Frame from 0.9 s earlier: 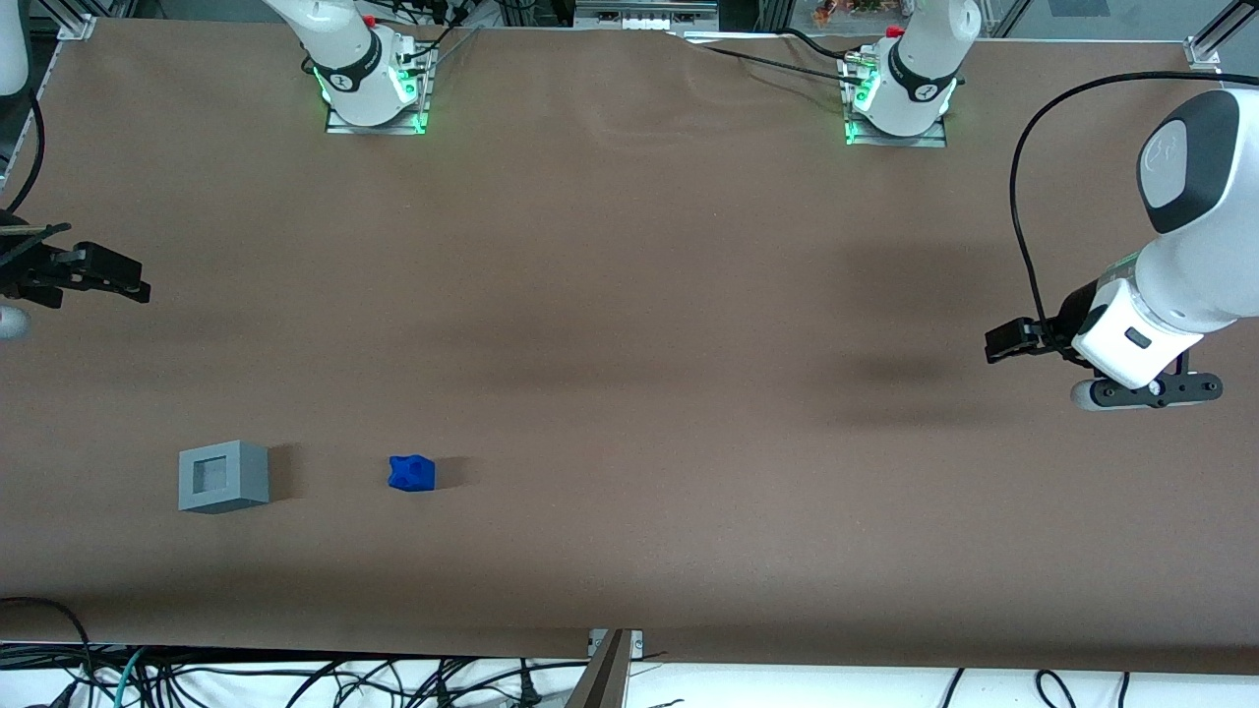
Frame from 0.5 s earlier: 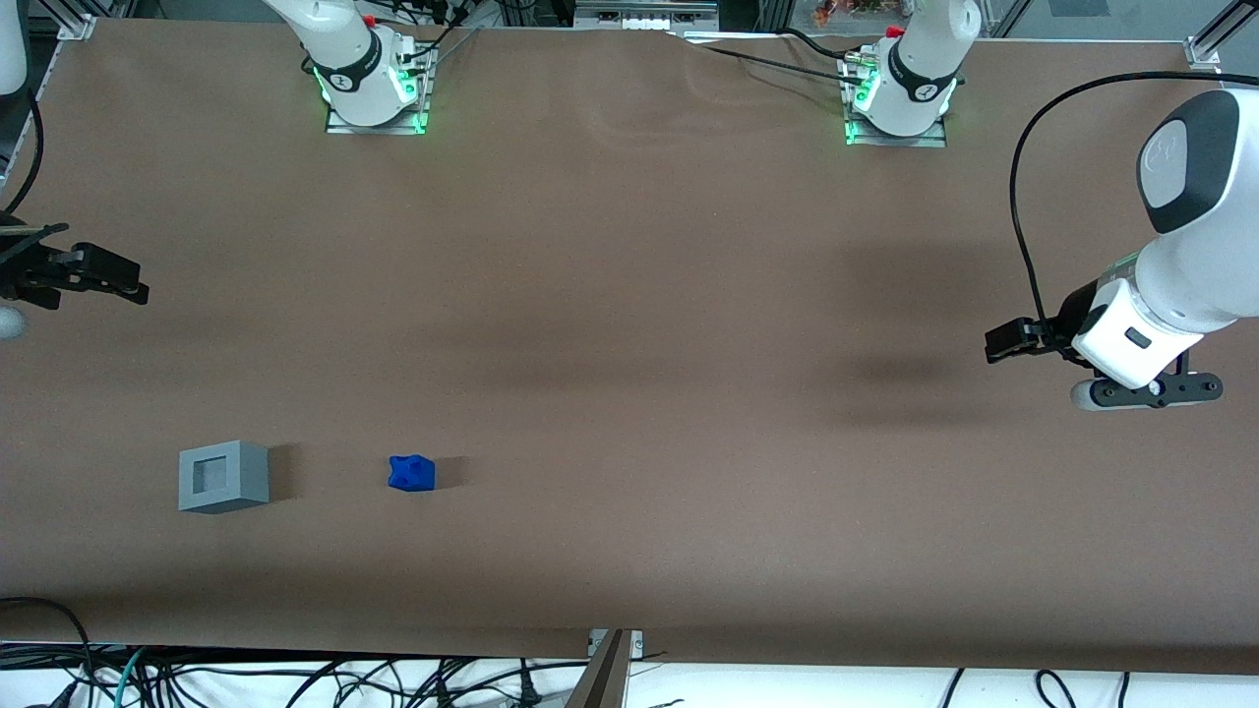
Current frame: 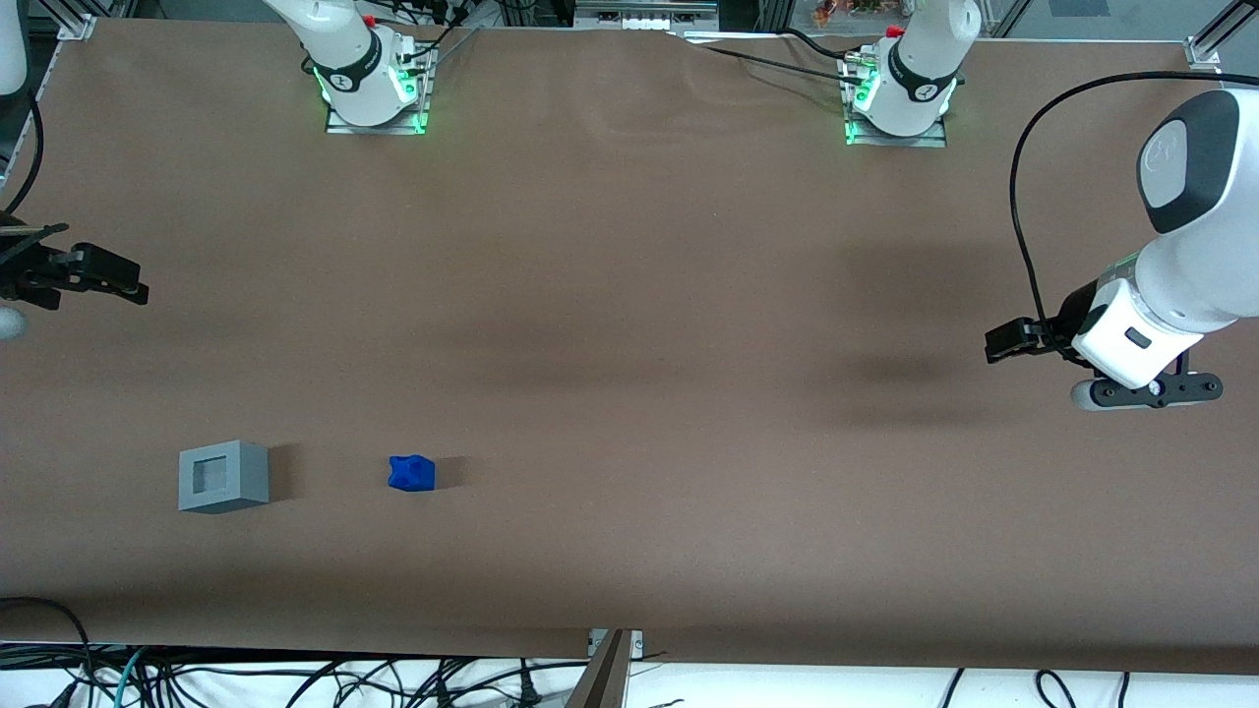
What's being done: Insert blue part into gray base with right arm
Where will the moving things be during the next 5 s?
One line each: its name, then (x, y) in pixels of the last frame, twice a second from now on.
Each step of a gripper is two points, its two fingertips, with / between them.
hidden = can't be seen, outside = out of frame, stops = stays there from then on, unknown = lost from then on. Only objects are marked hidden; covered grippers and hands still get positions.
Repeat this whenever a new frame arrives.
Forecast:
gripper: (62, 303)/(142, 298) (62, 303)/(142, 298) (62, 303)/(142, 298) (70, 312)/(149, 307) (145, 366)/(220, 356) (319, 440)/(381, 435) (353, 457)/(410, 455) (370, 478)/(426, 476) (376, 483)/(431, 482) (385, 488)/(422, 488) (382, 487)/(412, 487)

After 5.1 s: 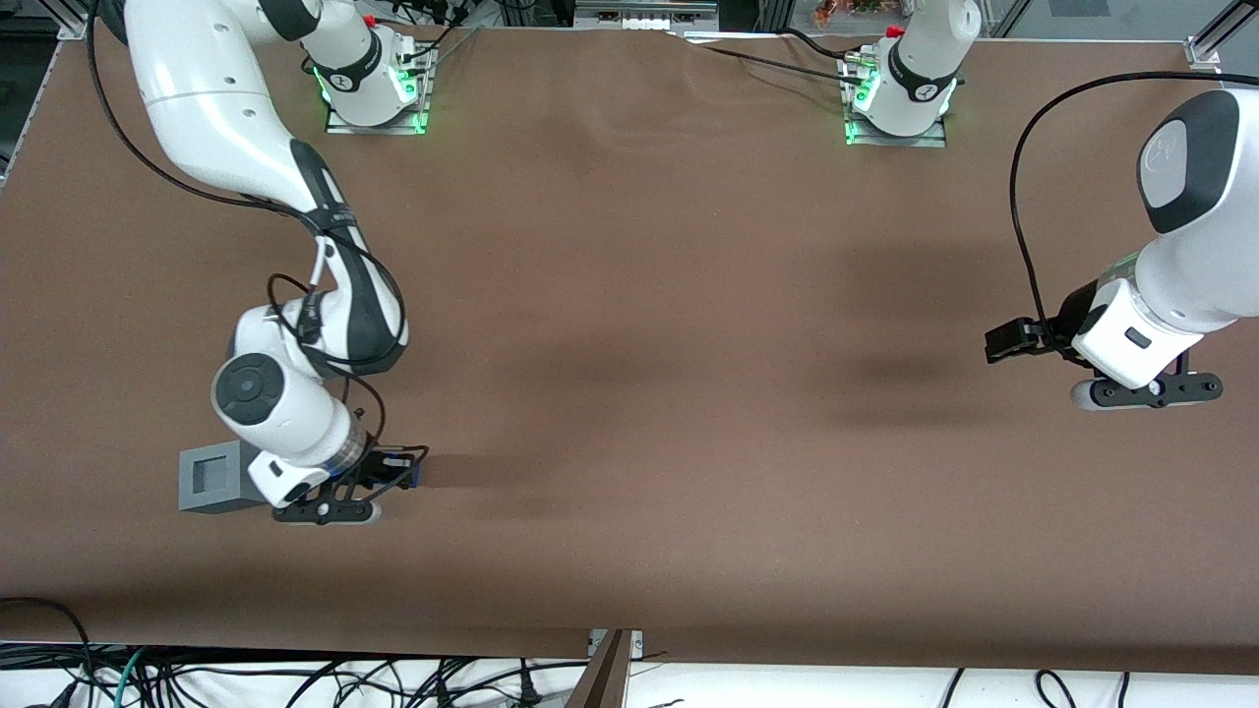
blue part: (397, 470) (307, 469) (217, 468) (199, 469) stops
gripper: (375, 485)/(405, 485) (244, 493)/(278, 485) (181, 492)/(214, 479) (165, 491)/(198, 478) (173, 491)/(205, 480) (173, 495)/(205, 484) (177, 495)/(208, 485) (157, 497)/(215, 480) (145, 448)/(206, 438) (108, 371)/(176, 361) (84, 350)/(166, 339)

